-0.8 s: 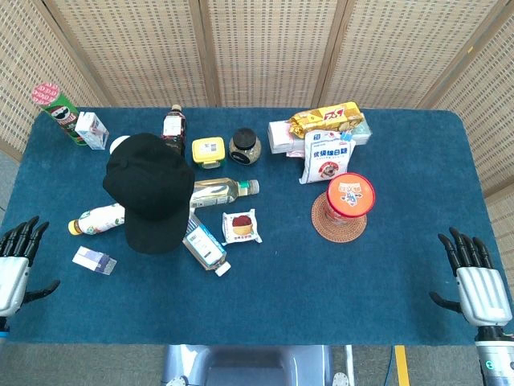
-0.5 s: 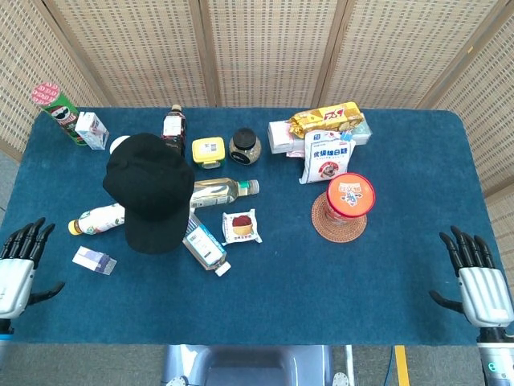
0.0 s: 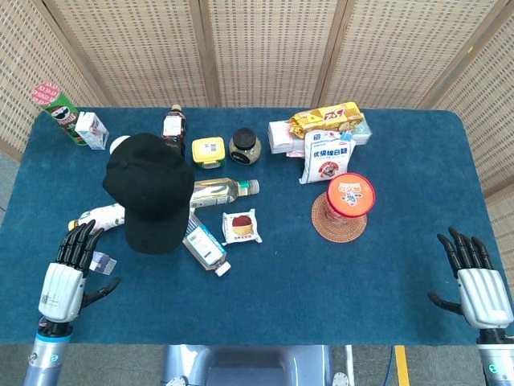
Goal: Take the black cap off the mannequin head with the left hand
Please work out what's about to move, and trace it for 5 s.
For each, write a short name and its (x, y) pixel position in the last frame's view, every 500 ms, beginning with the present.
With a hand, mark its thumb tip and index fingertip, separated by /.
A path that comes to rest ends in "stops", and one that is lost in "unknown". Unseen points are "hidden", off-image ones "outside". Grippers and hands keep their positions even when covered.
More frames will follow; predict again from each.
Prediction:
black cap: (149, 191) (149, 191) (149, 191) (149, 191) (149, 191) (150, 190) (148, 189) (145, 184) (123, 170) (87, 125) (178, 136)
white bottle with yellow cap: (109, 217) (109, 217) (109, 217) (109, 217) (109, 217) (109, 217) (109, 217) (109, 217) (107, 221) (103, 242) (102, 241)
left robot hand: (120, 279)/(103, 229) (130, 271)/(112, 226) (133, 263)/(110, 229) (139, 256)/(117, 228) (144, 254)/(127, 223) (144, 253)/(133, 218) (135, 247)/(130, 222) (124, 234)/(121, 216) (88, 209)/(84, 198) (54, 173)/(49, 162) (152, 183)/(155, 167)
right robot hand: (428, 294)/(438, 235) (428, 295)/(437, 236) (426, 296)/(434, 236) (424, 295)/(431, 236) (423, 295)/(429, 236) stops

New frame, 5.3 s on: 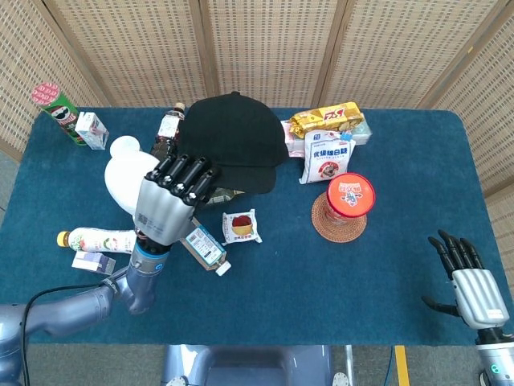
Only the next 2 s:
black cap: (233, 143) (236, 146) (269, 183) (298, 204) (307, 210)
left robot hand: (210, 190)/(218, 170) (225, 195)/(240, 166) (245, 203)/(256, 154) (169, 181)/(145, 119) (74, 203)/(34, 139)

